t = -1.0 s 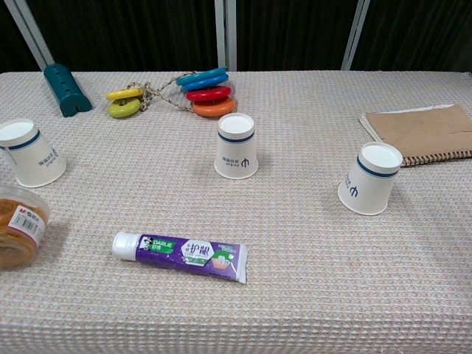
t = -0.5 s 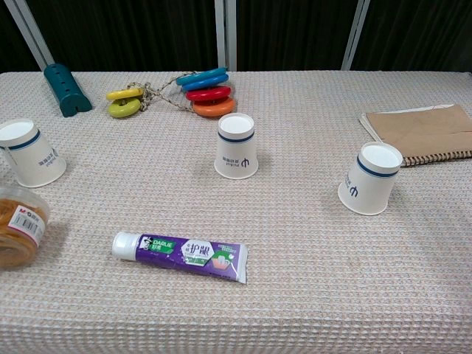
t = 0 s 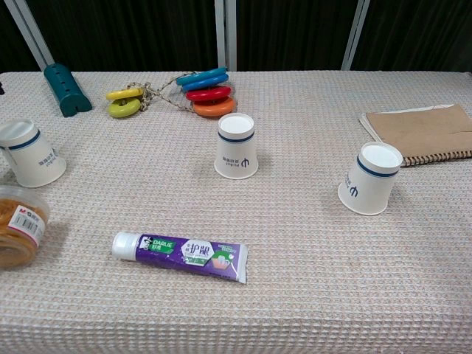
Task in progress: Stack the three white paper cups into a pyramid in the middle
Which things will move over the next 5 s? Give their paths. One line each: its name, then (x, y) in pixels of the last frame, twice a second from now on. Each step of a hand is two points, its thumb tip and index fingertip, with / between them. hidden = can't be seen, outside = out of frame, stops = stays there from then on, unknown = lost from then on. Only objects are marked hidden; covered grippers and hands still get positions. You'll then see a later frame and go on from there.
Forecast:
white paper cup with blue stripe: (32, 153) (32, 153) (53, 142) (109, 134) (165, 141) (185, 145) (194, 146) stops
left robot hand: outside (7, 157)/(35, 118) (36, 143)/(58, 114) (95, 134)/(115, 106) (154, 141)/(171, 111) (177, 145)/(193, 114) (187, 147)/(202, 115) (186, 149)/(204, 114) (180, 154)/(204, 110) (124, 127)/(150, 69) (42, 121)/(71, 51)

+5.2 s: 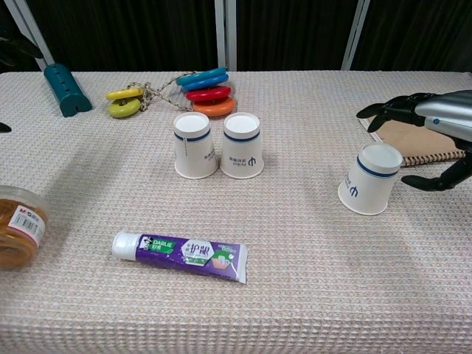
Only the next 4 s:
white paper cup with blue stripe: (370, 179) (368, 164) (332, 117) (253, 85) (215, 93) (214, 95) (211, 98) stops
right robot hand: (403, 179)/(369, 131) (382, 166)/(355, 135) (343, 117)/(316, 90) (258, 80)/(235, 56) (214, 88)/(194, 66) (213, 90)/(193, 69) (209, 94)/(187, 71) (226, 88)/(197, 56) (304, 52)/(277, 9)

